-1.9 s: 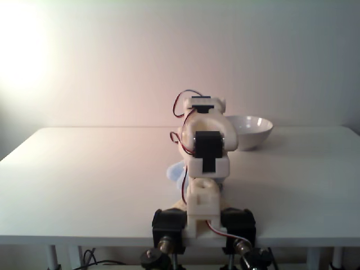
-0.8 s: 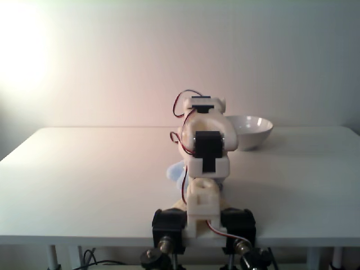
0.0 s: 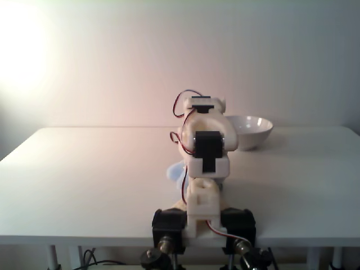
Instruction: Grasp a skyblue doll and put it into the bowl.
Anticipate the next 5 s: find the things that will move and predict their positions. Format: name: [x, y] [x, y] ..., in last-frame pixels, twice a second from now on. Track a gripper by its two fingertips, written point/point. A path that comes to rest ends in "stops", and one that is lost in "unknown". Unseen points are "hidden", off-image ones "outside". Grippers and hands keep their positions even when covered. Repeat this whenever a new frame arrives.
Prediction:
white robot gripper: [197, 169]/[203, 169] [197, 164]/[203, 164] [193, 134]/[204, 134] [189, 104]/[204, 104] [171, 76]/[205, 80] [146, 61]/[205, 75] [144, 39]/[205, 59] [147, 59]/[208, 80] [150, 90]/[213, 111] [153, 116]/[217, 136] [159, 118]/[224, 137]

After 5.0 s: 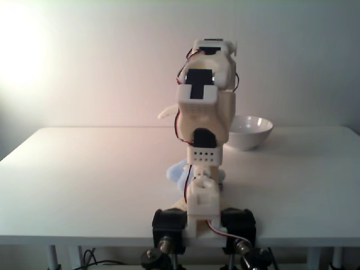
sky-blue plush doll: [196, 175] [196, 175] [195, 176] [195, 176] [198, 177] [201, 175] [213, 144] [220, 87] [224, 79] [228, 71] [234, 75]
white robot gripper: [159, 118]/[224, 137] [160, 133]/[223, 153] [162, 148]/[221, 169] [169, 163]/[219, 182] [197, 182]/[217, 183] [208, 181]/[217, 181] [217, 149]/[225, 149] [222, 87]/[231, 87] [227, 79]/[235, 79] [231, 70]/[239, 70] [236, 74]/[244, 74]

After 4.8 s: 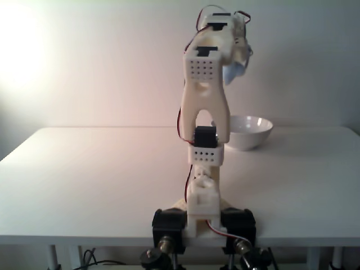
sky-blue plush doll: [231, 66] [238, 89] [245, 110] [245, 123] [244, 128] stops
white robot gripper: [233, 65]/[241, 65] [241, 88]/[249, 87] [242, 105]/[254, 105] [225, 103]/[254, 106] [221, 94]/[253, 99] [221, 60]/[249, 64] [200, 20]/[220, 25] [186, 10]/[202, 18] [189, 54]/[201, 59] [193, 106]/[202, 108] [196, 138]/[203, 138]

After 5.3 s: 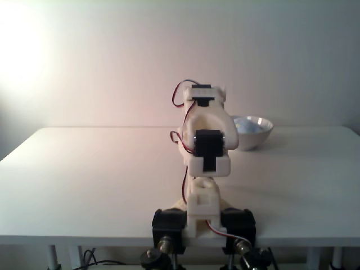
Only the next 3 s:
white robot gripper: [197, 152]/[203, 152] [197, 168]/[203, 168] stops

